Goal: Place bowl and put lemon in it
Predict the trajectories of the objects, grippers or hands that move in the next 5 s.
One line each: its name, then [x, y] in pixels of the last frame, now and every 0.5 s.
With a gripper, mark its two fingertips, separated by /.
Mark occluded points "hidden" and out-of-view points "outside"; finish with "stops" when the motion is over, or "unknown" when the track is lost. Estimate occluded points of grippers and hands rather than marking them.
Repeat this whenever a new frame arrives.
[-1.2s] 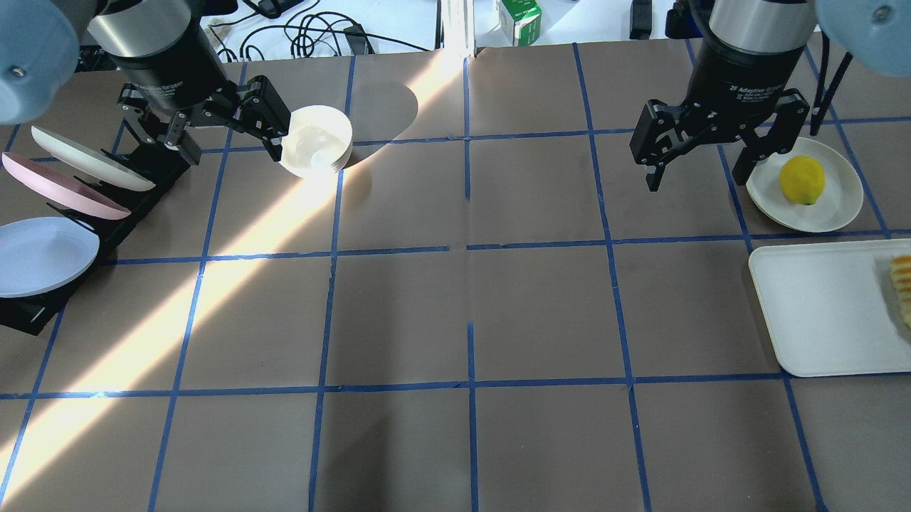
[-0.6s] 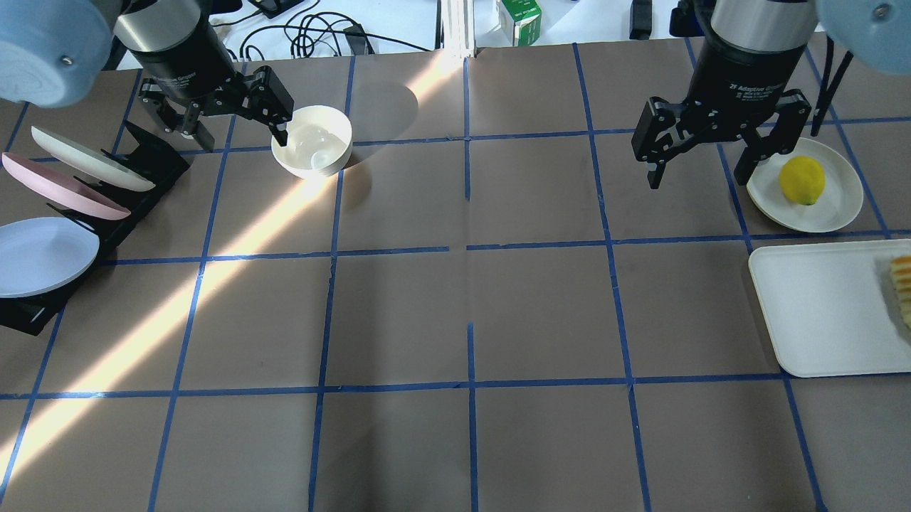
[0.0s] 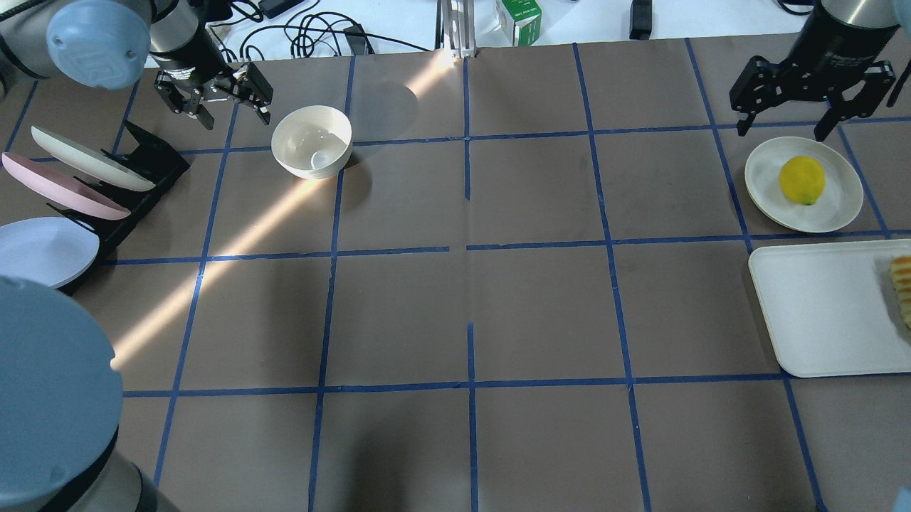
white bowl: [312, 142] [312, 142] [312, 142] [311, 143] [311, 143] [325, 137] [385, 167] [452, 206] [458, 215] [463, 224] [464, 225]
yellow lemon: [801, 179] [801, 179] [801, 179] [809, 178] [822, 173] [815, 159] [767, 149] [706, 143] [651, 152] [596, 161] [519, 181]
robot's left gripper: [216, 126]/[268, 121] [239, 146]/[283, 142] [256, 156]/[294, 154] [266, 158]/[293, 157] [281, 156]/[287, 156] [291, 144]/[291, 144] [378, 161]/[378, 161] [414, 215]/[414, 215] [427, 229]/[430, 229] [389, 206]/[429, 201] [298, 170]/[357, 169]
robot's right gripper: [741, 132]/[813, 137] [795, 136]/[855, 139] [786, 161]/[840, 164] [775, 181]/[823, 182] [803, 177]/[838, 175] [795, 162]/[832, 158] [742, 149]/[782, 146] [678, 148]/[718, 148] [602, 158]/[641, 159] [574, 165]/[612, 166] [492, 180]/[527, 181]

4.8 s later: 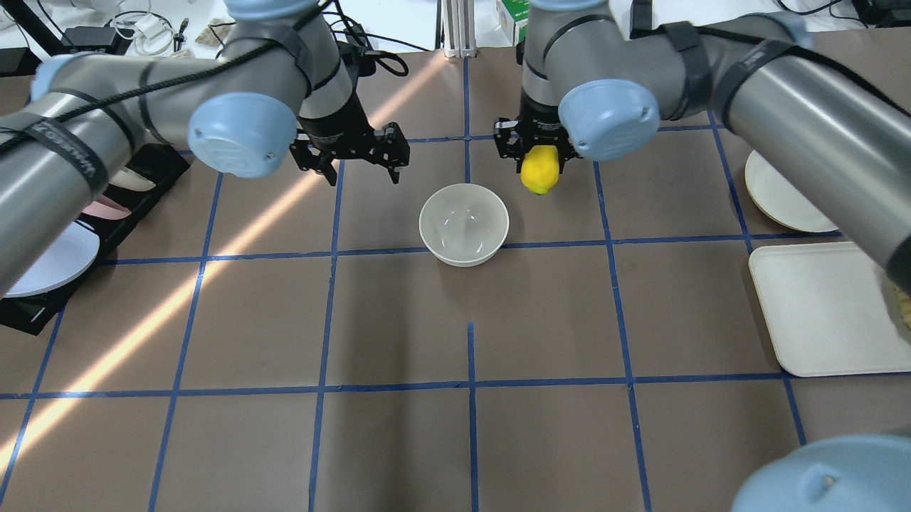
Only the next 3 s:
yellow lemon: [539, 168] [479, 205] [458, 226] stops
robot's left gripper: [337, 180]/[393, 177] [236, 157]/[302, 157] [208, 156]/[279, 158] stops
robot's right gripper: [521, 171]/[556, 171] [463, 204]/[496, 206] [444, 226]/[476, 227] [439, 225]/[483, 226] [458, 192]/[513, 194] [548, 152]/[612, 153] [601, 153]/[675, 156]

